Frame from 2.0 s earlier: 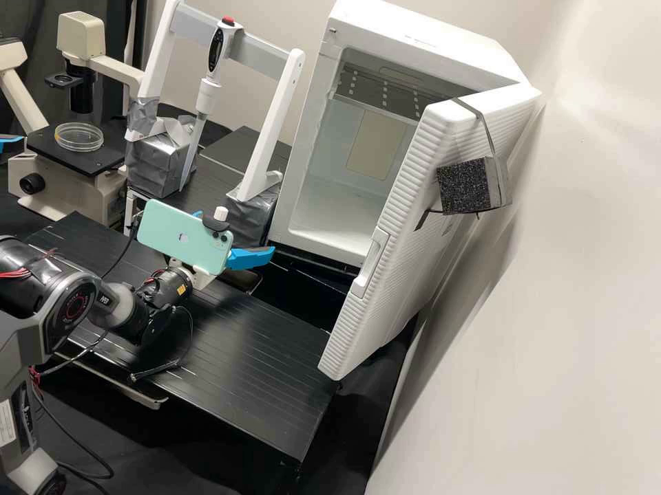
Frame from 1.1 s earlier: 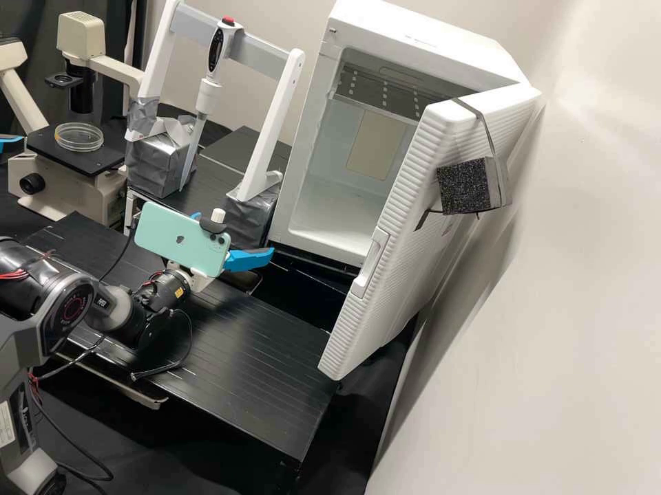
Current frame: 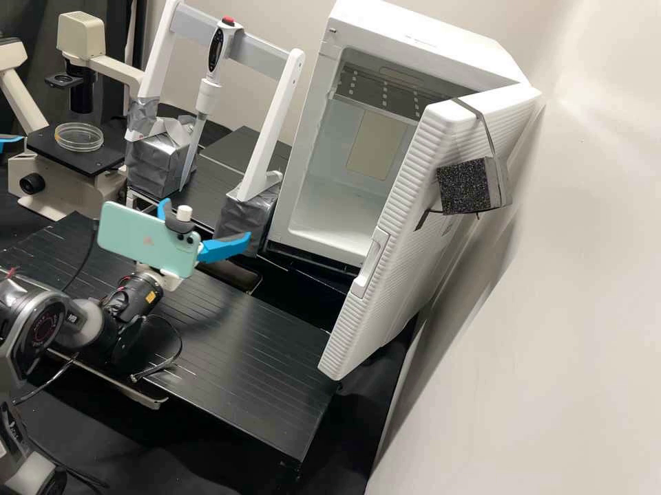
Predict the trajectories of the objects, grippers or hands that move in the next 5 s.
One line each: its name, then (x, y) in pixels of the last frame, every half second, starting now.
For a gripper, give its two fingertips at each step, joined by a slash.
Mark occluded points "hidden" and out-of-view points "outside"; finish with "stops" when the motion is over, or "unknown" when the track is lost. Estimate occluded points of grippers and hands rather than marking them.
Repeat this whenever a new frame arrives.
robot's right gripper: (248, 236)/(173, 203) (225, 226)/(145, 200) (225, 225)/(145, 199) (225, 225)/(144, 199) (224, 226)/(144, 201) (225, 228)/(145, 203) (264, 245)/(188, 211) (330, 253)/(260, 207) (371, 242)/(304, 196) (377, 238)/(315, 197) (379, 246)/(320, 207)

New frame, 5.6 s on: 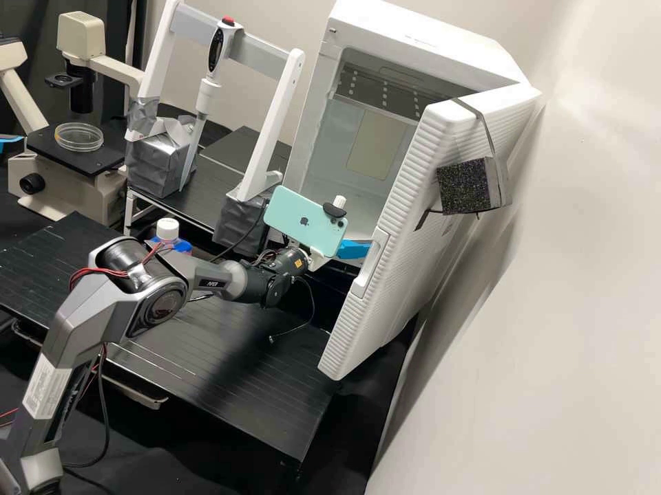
robot's right gripper: (368, 238)/(332, 216) (369, 234)/(331, 214) (368, 237)/(332, 215) (368, 237)/(332, 214) (361, 240)/(324, 215) (338, 242)/(297, 215) (264, 251)/(218, 227) (143, 175)/(85, 177) (117, 143)/(65, 157) (114, 127)/(66, 143) (108, 140)/(62, 152)

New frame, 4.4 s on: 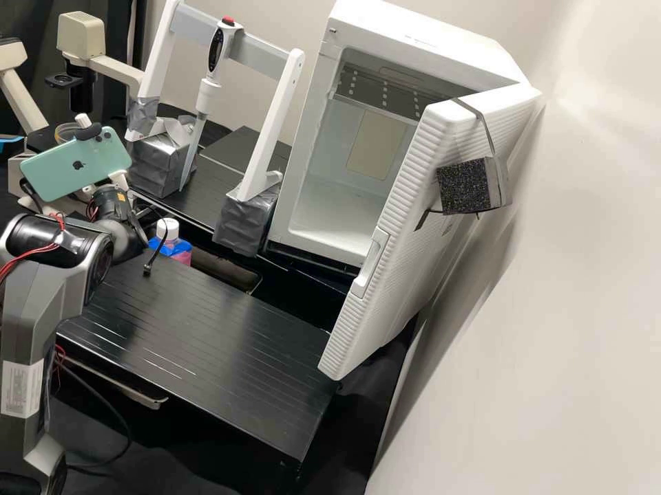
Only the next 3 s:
robot's right gripper: (117, 124)/(69, 140) (105, 142)/(58, 155) (122, 144)/(48, 164) (129, 145)/(53, 162) (107, 141)/(27, 167) (125, 171)/(43, 201) (106, 188)/(19, 219)

